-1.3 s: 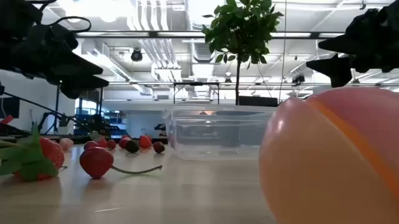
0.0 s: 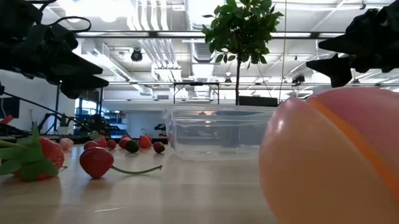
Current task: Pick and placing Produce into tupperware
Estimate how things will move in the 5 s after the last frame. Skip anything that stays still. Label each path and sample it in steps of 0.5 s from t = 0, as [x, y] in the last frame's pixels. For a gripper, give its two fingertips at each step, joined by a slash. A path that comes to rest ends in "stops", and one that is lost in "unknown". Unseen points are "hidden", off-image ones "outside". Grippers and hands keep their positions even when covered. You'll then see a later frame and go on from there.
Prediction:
robot's right gripper: [317, 47]/[306, 64] [317, 47]/[306, 64] [317, 47]/[306, 64] [317, 46]/[306, 64] [313, 19]/[306, 46] [323, 1]/[313, 27] outside/[316, 22] outside/[328, 8] [299, 18]/[307, 37] [345, 64]/[370, 68] [362, 102]/[395, 103]

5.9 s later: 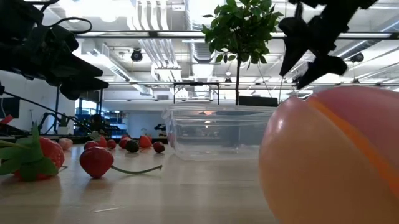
robot's right gripper: [283, 75]/[297, 87] [310, 100]/[317, 99] [342, 106]/[345, 105] [373, 120]/[389, 116] [358, 123]/[385, 120] [356, 123]/[389, 120] [299, 112]/[324, 119] [305, 89]/[318, 104] [353, 104]/[374, 103] [366, 141]/[393, 133] [371, 130]/outside

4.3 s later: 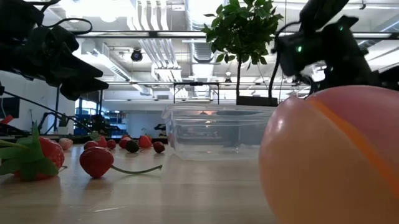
red strawberry: hidden hidden hidden hidden hidden hidden hidden hidden hidden [241, 42] [226, 108]
robot's right gripper: [367, 135]/[391, 128] [367, 128]/outside [363, 130]/[392, 126] [363, 139]/[392, 136] [368, 145]/[397, 142] [377, 145]/[394, 144] [359, 140]/[375, 138] [288, 99]/[301, 101] [268, 49]/[280, 56] [242, 35]/[247, 47] [224, 104]/[232, 109]

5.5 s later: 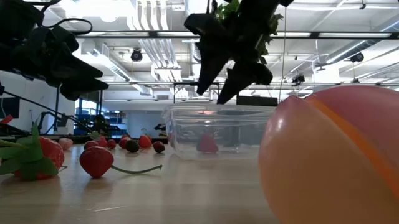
robot's right gripper: [206, 88]/[222, 98] [302, 84]/[309, 87] [333, 124]/[325, 120] [337, 146]/[328, 140] [348, 127]/[363, 129] [372, 114]/[384, 122] outside outside/[378, 143] [377, 147]/[355, 143] [377, 157]/[358, 151] [371, 155]/[358, 152]

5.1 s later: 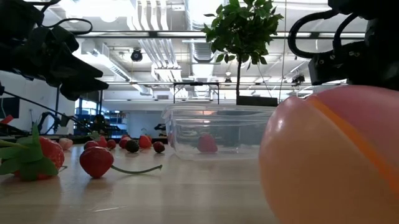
orange toy carrot: hidden [260, 39] [215, 84] [223, 132] [213, 141] [207, 141] stops
robot's right gripper: [369, 155]/[359, 152] [289, 52]/[288, 65] [216, 82]/[223, 91] [230, 99]/[242, 108] [295, 90]/[298, 91] [317, 119]/[331, 121] [348, 86]/[369, 108] [320, 97]/[325, 114] [327, 97]/[321, 111] [330, 110]/[317, 117] [326, 147]/[317, 148]

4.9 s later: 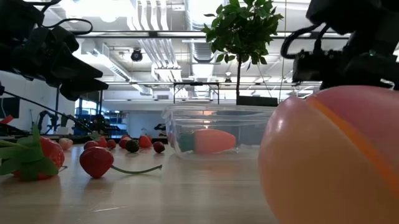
robot's right gripper: [325, 141]/[315, 143] [313, 148]/[306, 148] [310, 149]/[305, 147] [306, 132]/[303, 133] [261, 72]/[260, 76] [230, 87]/[230, 94] [257, 44]/[257, 61] outside/[295, 24] outside/[315, 38] [280, 15]/[358, 74] [220, 2]/[354, 55]

